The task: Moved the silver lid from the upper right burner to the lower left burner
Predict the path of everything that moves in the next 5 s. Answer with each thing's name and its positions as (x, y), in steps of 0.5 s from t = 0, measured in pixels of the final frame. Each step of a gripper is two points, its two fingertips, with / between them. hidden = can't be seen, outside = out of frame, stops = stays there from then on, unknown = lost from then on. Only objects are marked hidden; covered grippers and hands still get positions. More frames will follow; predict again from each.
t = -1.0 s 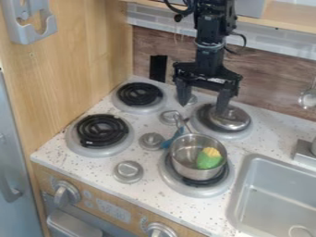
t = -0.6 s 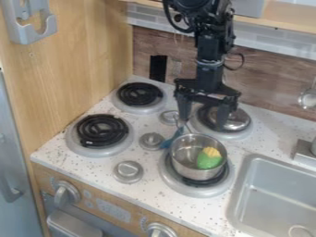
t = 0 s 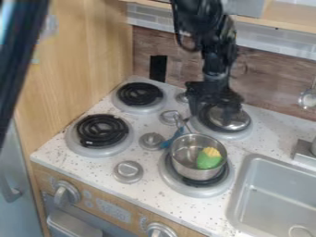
silver lid: (229, 118) (229, 118) (229, 118) (230, 118) (231, 118) (228, 113) (223, 94) (187, 88) (142, 97) (111, 117) (101, 117)
black robot gripper: (194, 116)/(227, 125) (201, 112)/(228, 121) (208, 108)/(235, 118) (216, 110)/(236, 117) (225, 116)/(233, 118) (223, 110)/(231, 112) (218, 91)/(227, 93) (182, 86)/(192, 88) (137, 93)/(150, 94) (105, 113)/(117, 114) (96, 115)/(107, 115)

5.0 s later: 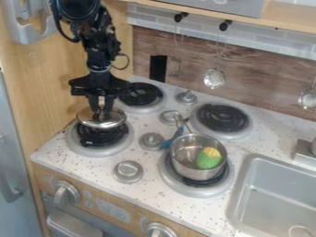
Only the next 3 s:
silver lid: (101, 117) (100, 123) (101, 130) (101, 134) (101, 136) (102, 138) (103, 140)
black robot gripper: (96, 115)/(107, 115) (93, 118)/(106, 118) (91, 119)/(111, 119) (97, 105)/(122, 107) (109, 81)/(135, 85) (130, 79)/(155, 87) (152, 85)/(179, 92)

